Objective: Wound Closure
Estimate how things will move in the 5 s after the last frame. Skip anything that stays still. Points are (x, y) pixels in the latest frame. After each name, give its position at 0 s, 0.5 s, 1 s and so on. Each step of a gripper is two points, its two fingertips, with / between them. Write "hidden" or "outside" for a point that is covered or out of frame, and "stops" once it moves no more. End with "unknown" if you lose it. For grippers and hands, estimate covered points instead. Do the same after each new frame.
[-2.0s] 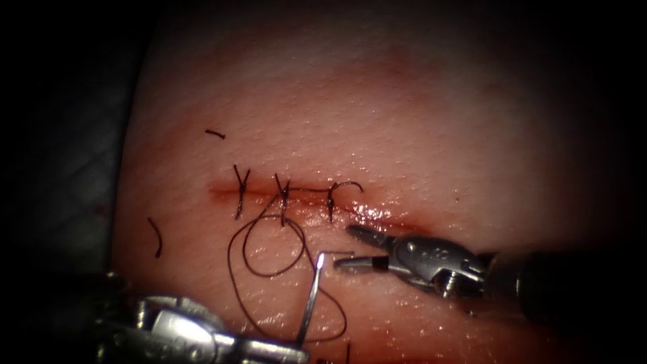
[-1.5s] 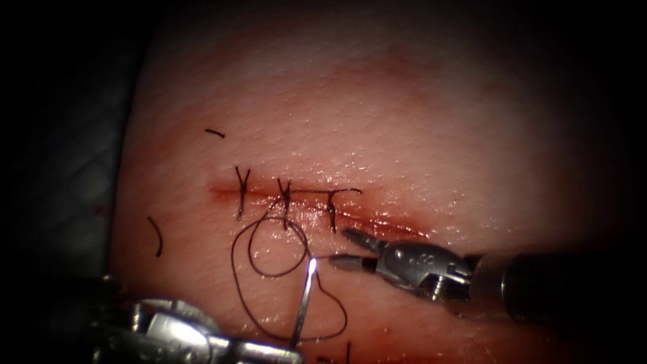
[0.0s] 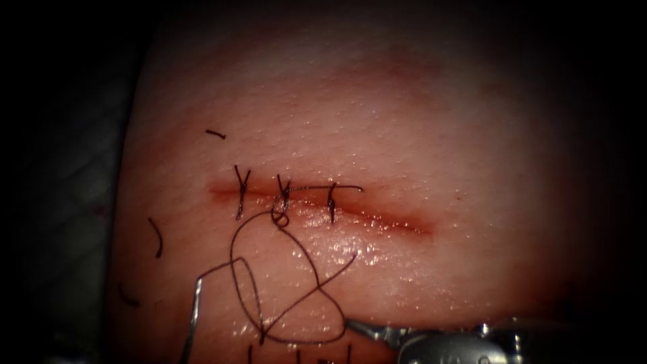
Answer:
curved suture needle: (192, 324) (171, 312) (174, 313) (167, 307) (160, 301) (130, 282) (96, 260) (107, 260) (119, 261) (119, 260) (115, 254)
long black suture thread: (281, 267) (275, 265) (275, 263) (275, 268) (276, 273) (265, 274) (250, 272) (252, 271) (255, 274) (253, 280) (250, 278)
left gripper: outside (165, 362)/(164, 363) (169, 362)/(168, 363) (163, 355)/(162, 360) (156, 349)/(155, 355) (127, 327)/(127, 341) (93, 301)/(94, 324) (105, 302)/(106, 324) (117, 302)/(119, 324) (120, 299)/(121, 323) (114, 294)/(116, 315)
right gripper: (346, 322)/(346, 327) (358, 247)/(354, 298) (338, 253)/(338, 260) outside outside outside (376, 287)/(377, 332) (356, 263)/(356, 281) (358, 291)/(358, 298) outside (365, 356)/(371, 363)

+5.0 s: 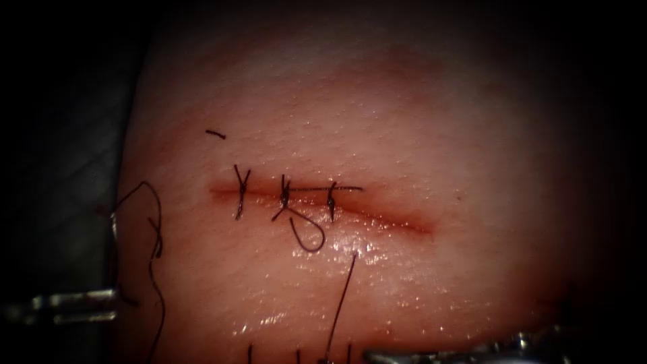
curved suture needle: (115, 254) (119, 252) (122, 253) (123, 254) (125, 256) (127, 256) (134, 252) (141, 248) (148, 244) (150, 246) (157, 248)
left gripper: (114, 294)/(116, 315) (121, 291)/(122, 313) (123, 293)/(124, 314) (125, 293)/(127, 315) (128, 293)/(129, 315) (130, 294)/(131, 314) (138, 289)/(140, 309) (146, 284)/(149, 304) (154, 279)/(158, 299) (158, 282)/(160, 302) (165, 283)/(168, 304)
right gripper: (365, 356)/(371, 363) (366, 264)/(372, 314) (343, 261)/(346, 292) (351, 315)/(351, 320) (377, 363)/(378, 363) outside outside outside (362, 145)/(335, 184) (355, 133)/(329, 165) (340, 130)/(339, 136)

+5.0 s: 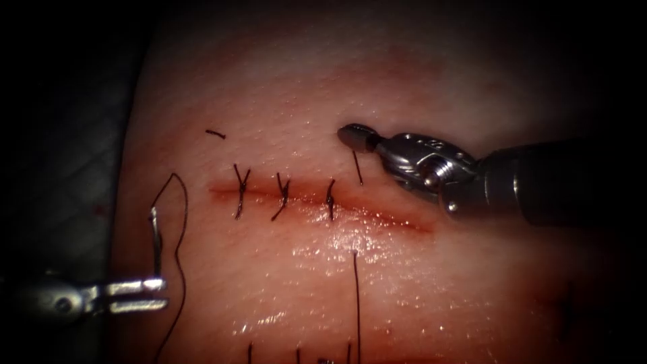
curved suture needle: (157, 248) (167, 244) (211, 167) (255, 90) (267, 114) (262, 141) stops
long black suture thread: (256, 276) (260, 272) (262, 254) (264, 237) (263, 237) (262, 236) stops
left gripper: (165, 283)/(168, 304) (177, 279)/(181, 299) (229, 190)/(235, 206) (282, 100)/(289, 112) (266, 40)/(296, 106) (261, 64)/(284, 127) (284, 173)/(284, 203) (304, 243)/(290, 276) (325, 313)/(297, 349) (335, 330)/(306, 363) (343, 335)/(316, 363)
right gripper: (340, 130)/(339, 136) (358, 111)/(357, 117) (421, 122)/(411, 151) (484, 133)/(465, 184) (462, 156)/(444, 207) (452, 170)/(436, 222) (447, 189)/(433, 242) (446, 215)/(433, 270) (444, 242)/(433, 297) (442, 249)/(431, 304) (441, 252)/(429, 307)

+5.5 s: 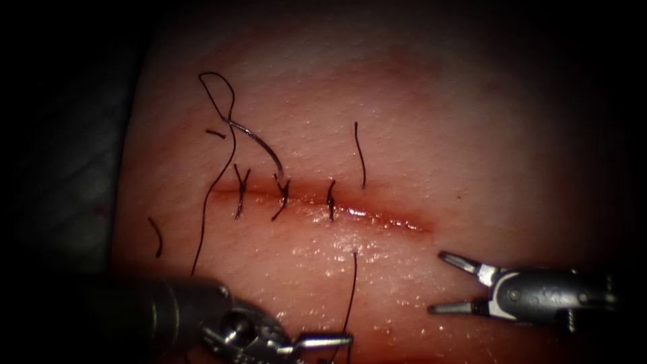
long black suture thread: (258, 236) (258, 236) (258, 232) (258, 230) (264, 230) (274, 231) (280, 230) stops
left gripper: (352, 340)/(326, 363) (351, 351)/(348, 360) (354, 323)/(351, 333) (363, 309)/(360, 321) (359, 286)/(337, 333) (327, 284)/(290, 345) (324, 305)/(280, 348) (337, 323)/(293, 351) (332, 338)/(306, 356) (327, 353)/(319, 362) (314, 347)/(310, 354)
right gripper: (439, 255)/(428, 309) (428, 264)/(419, 320) (374, 256)/(368, 308) (353, 258)/(353, 307) (373, 269)/(371, 277) (402, 258)/(400, 266) (414, 247)/(412, 256) (421, 240)/(419, 249) (421, 239)/(419, 248) (422, 238)/(419, 247) (420, 237)/(415, 256)

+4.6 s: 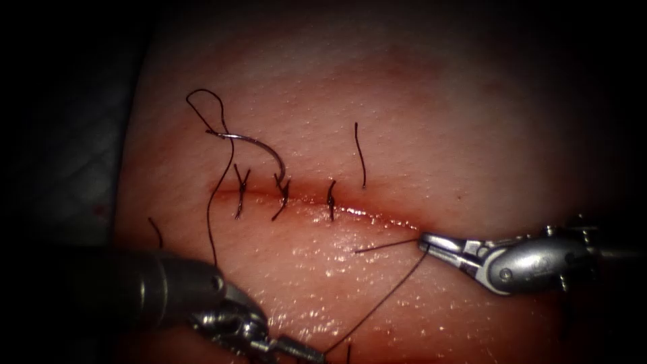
curved suture needle: (260, 150) (260, 150) (260, 151) (260, 151) (260, 155) (261, 158) (258, 160) (254, 164) (251, 166) (247, 170) (246, 172)
long black suture thread: (283, 237) (282, 233) (280, 227) (281, 221) (286, 225) (286, 228) (283, 231) (281, 234) (279, 234) (277, 237) (276, 239)
left gripper: (326, 356)/(321, 363) (311, 345)/(307, 352) (296, 327)/(292, 336) (299, 312)/(295, 322) (326, 314)/(322, 324) (337, 318)/(334, 328) (332, 288)/(320, 335) (332, 252)/(303, 335) (336, 302)/(297, 347) (326, 320)/(285, 356) (326, 308)/(290, 345)
right gripper: (422, 238)/(420, 247) (419, 236)/(414, 259) (436, 230)/(426, 271) (448, 220)/(431, 278) (412, 211)/(395, 269) (385, 206)/(374, 245) (389, 218)/(385, 229) (412, 221)/(408, 232) (417, 218)/(413, 229) (423, 216)/(420, 226) (422, 217)/(419, 227)

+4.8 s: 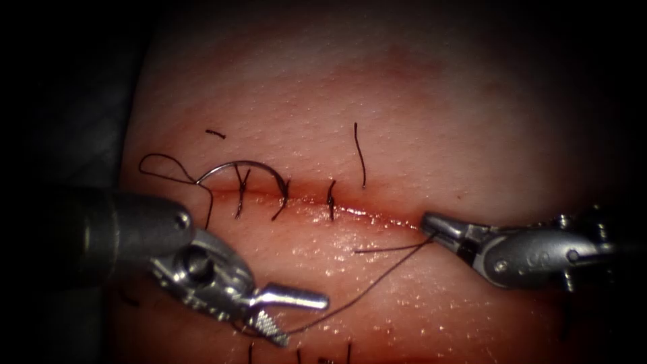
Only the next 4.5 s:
long black suture thread: (276, 239) (275, 240) (271, 227) (267, 214) (266, 205) (269, 206) (275, 210) (267, 213) (264, 213) (262, 207)
left gripper: (329, 301)/(287, 343) (322, 318)/(293, 349) (282, 291)/(265, 313) (242, 263)/(236, 278) (228, 240)/(228, 253) (241, 218)/(242, 230) (293, 200)/(294, 209) (320, 248)/(321, 258) (323, 240)/(324, 252) (332, 184)/(333, 197)
right gripper: (425, 216)/(422, 226) (418, 218)/(414, 229) (440, 220)/(438, 232) (463, 222)/(461, 235) (421, 182)/(419, 195) (353, 186)/(352, 198) (321, 197)/(320, 208) (333, 156)/(323, 204) (334, 159)/(322, 215) (308, 218)/(307, 251)

